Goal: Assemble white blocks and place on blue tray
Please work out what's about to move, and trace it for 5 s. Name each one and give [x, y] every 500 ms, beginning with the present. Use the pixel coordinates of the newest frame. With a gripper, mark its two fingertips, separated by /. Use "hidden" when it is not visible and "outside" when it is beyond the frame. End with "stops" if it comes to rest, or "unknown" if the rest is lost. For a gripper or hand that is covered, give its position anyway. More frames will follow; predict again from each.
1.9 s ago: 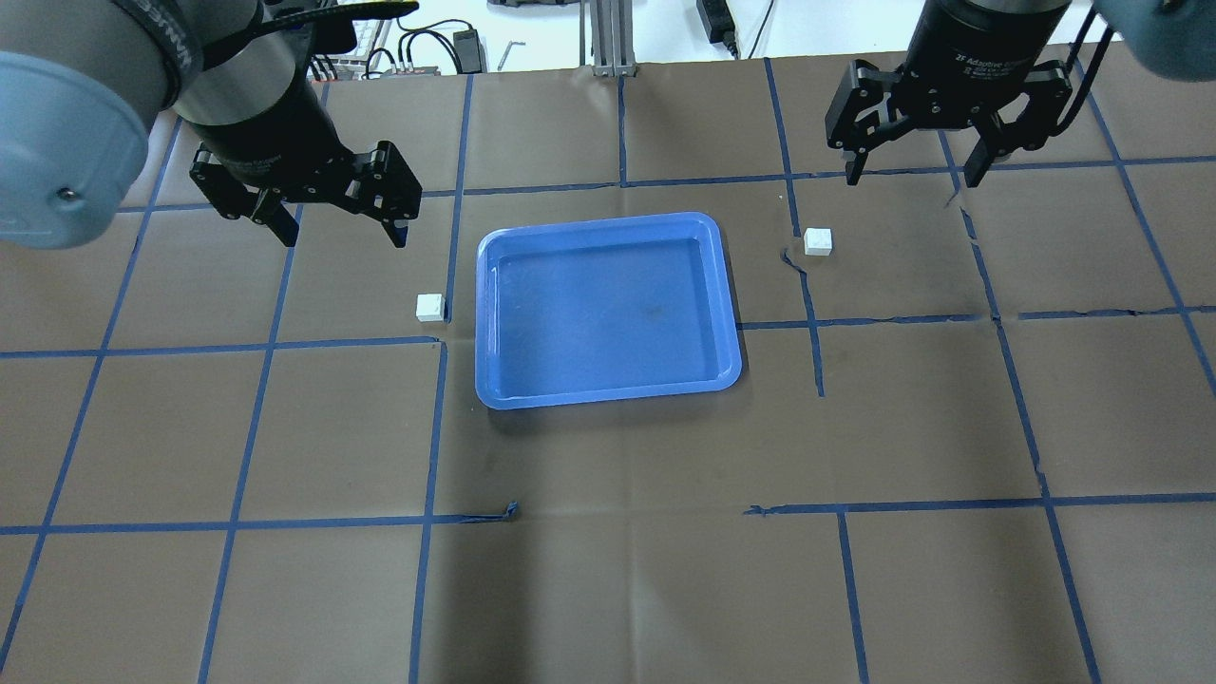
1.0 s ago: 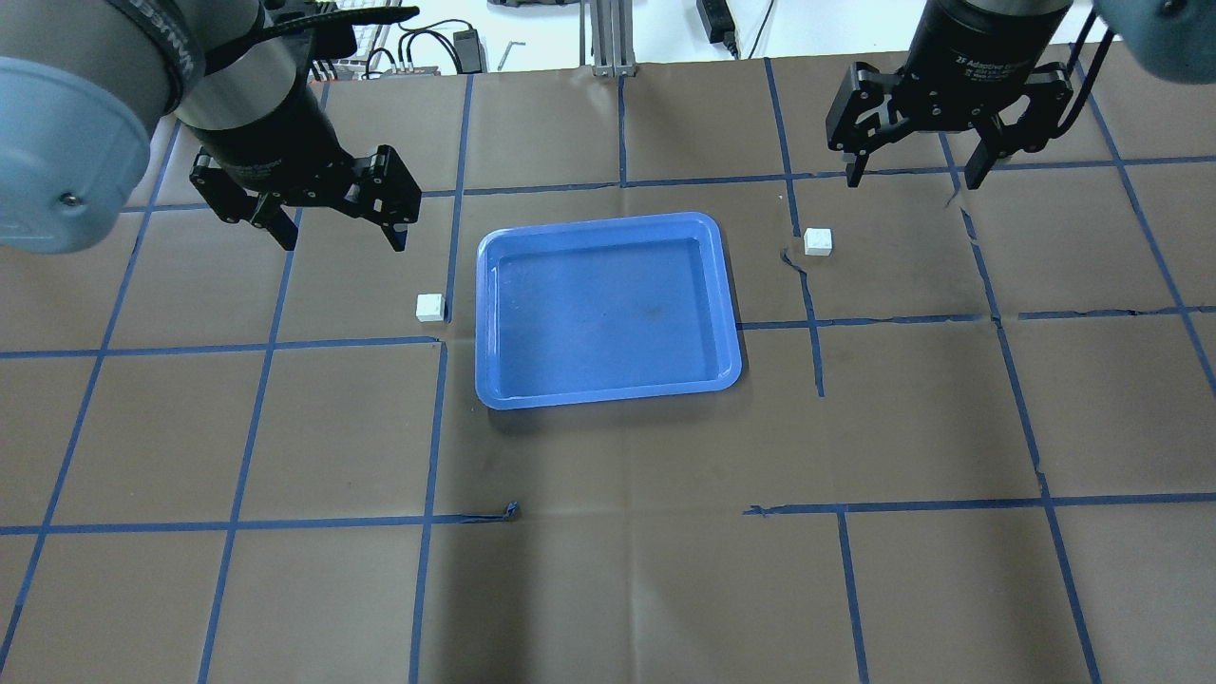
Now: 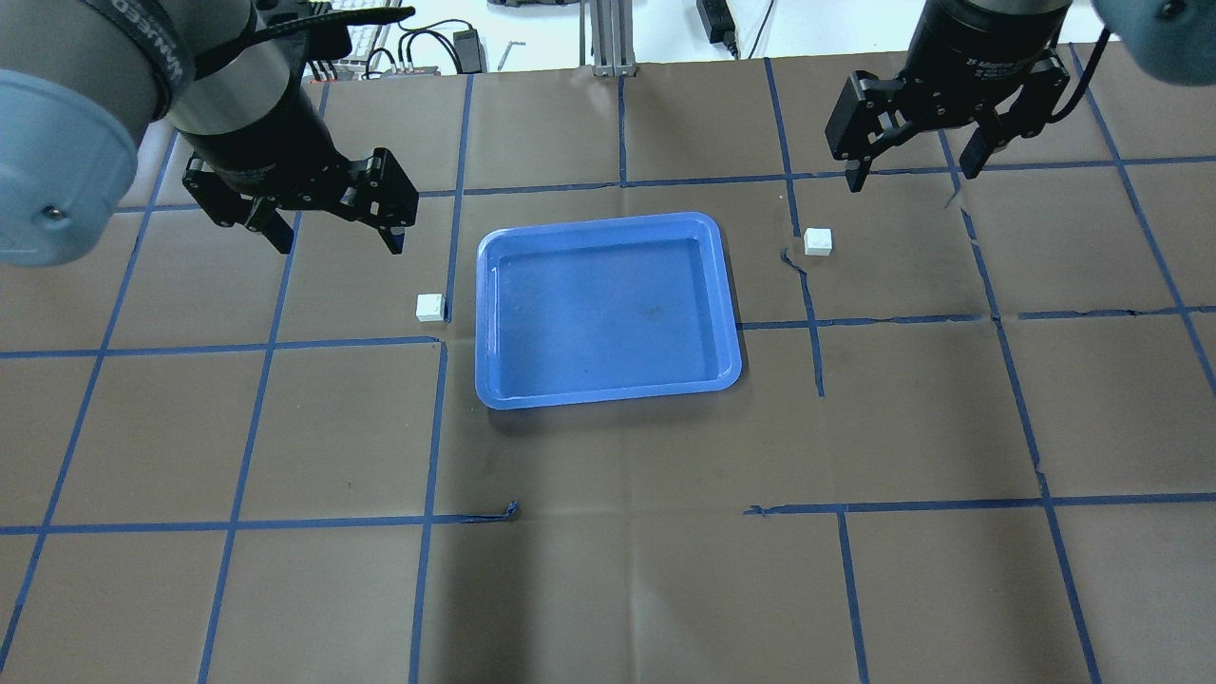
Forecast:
white block: [431, 308] [431, 308] [431, 308] [431, 308] [431, 308] [431, 308] [431, 308] [431, 308] [426, 301] [434, 283] [484, 285]
robot's left gripper: [297, 247]/[397, 246] [304, 249]/[401, 247] [335, 245]/[422, 244] [361, 256]/[437, 256] [366, 280]/[434, 282] [385, 298]/[448, 300] [392, 306]/[453, 308] [400, 307]/[452, 309] [414, 302]/[437, 304] [422, 277]/[445, 284] [490, 282]/[504, 299]
robot's right gripper: [859, 186]/[961, 169] [879, 198]/[951, 147] [916, 178]/[933, 105] [913, 143]/[901, 77] [909, 175]/[892, 117] [880, 231]/[870, 176] [853, 261]/[846, 208] [842, 263]/[836, 209] [836, 269]/[832, 216] [828, 273]/[824, 228] [825, 263]/[822, 233]

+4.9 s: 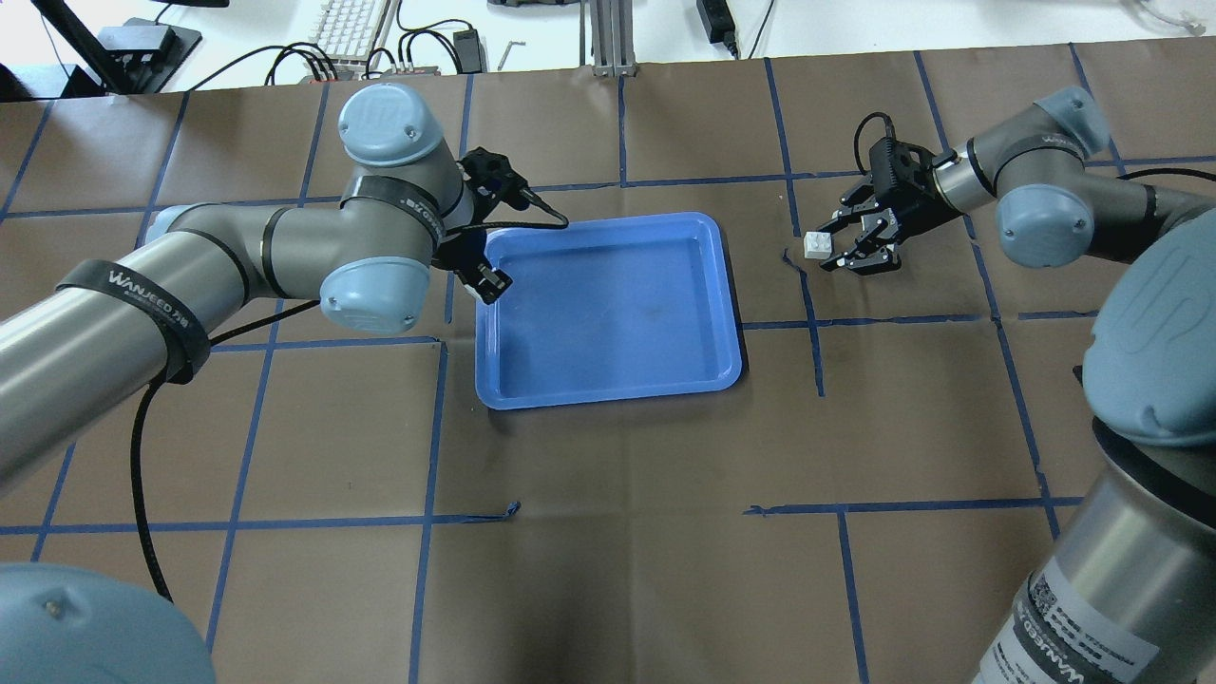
white block: [475, 283] [533, 293] [576, 302] [583, 309] [590, 315] stops
white block: [817, 245] [821, 233] [824, 226] [824, 234] [823, 241] [807, 250] [722, 273] [667, 292] [637, 300] [624, 304] [617, 308]
robot's left gripper: [479, 280]/[496, 296] [537, 289]/[542, 312] [573, 289]/[576, 312] [583, 298]/[585, 320] [583, 283]/[588, 336] [566, 255]/[572, 318] [467, 241]/[479, 310] [373, 252]/[417, 315] [318, 252]/[398, 291] [297, 248]/[396, 254] [292, 249]/[394, 248]
robot's right gripper: [825, 264]/[822, 233] [825, 254]/[823, 233] [831, 223]/[830, 201] [835, 222]/[834, 197] [828, 255]/[827, 229] [808, 266]/[806, 241] [728, 287]/[725, 262] [667, 304]/[665, 280] [644, 312]/[643, 289] [632, 316]/[630, 294] [623, 320]/[623, 298]

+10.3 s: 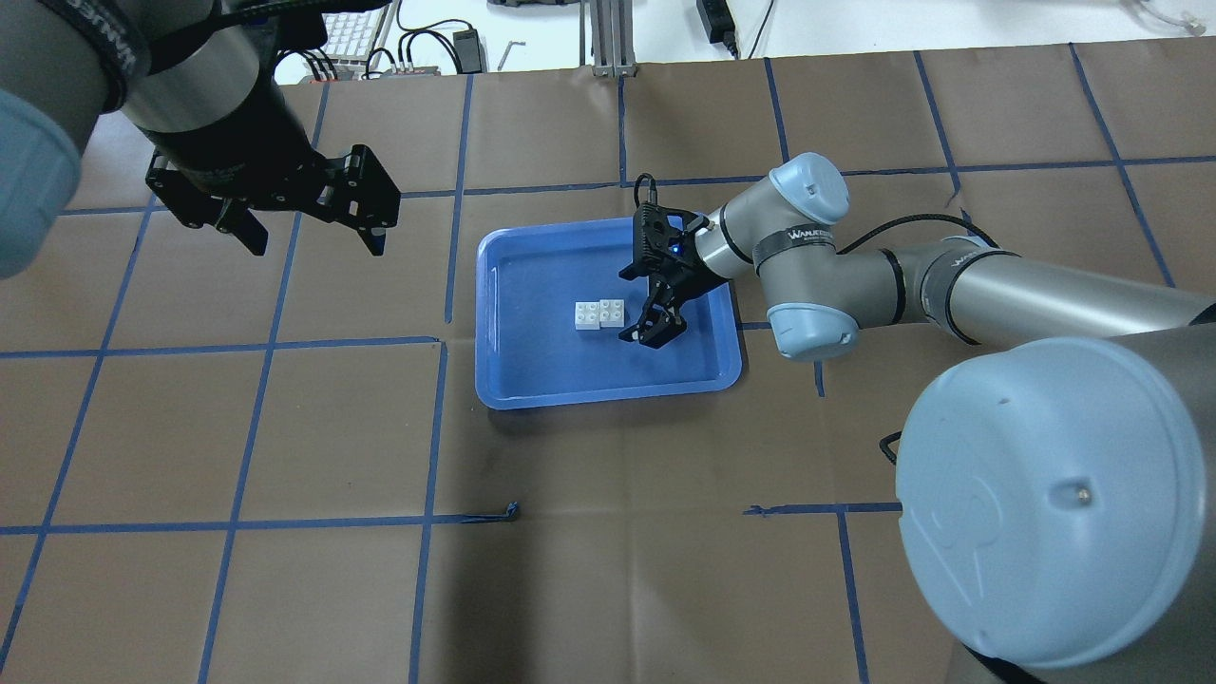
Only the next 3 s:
robot's right gripper: [625, 334]/[626, 278] [637, 303]/[641, 246] [684, 268]/[702, 213] [753, 259]/[800, 212] [837, 245]/[923, 221] [870, 228]/[977, 220] [857, 203]/[967, 200]

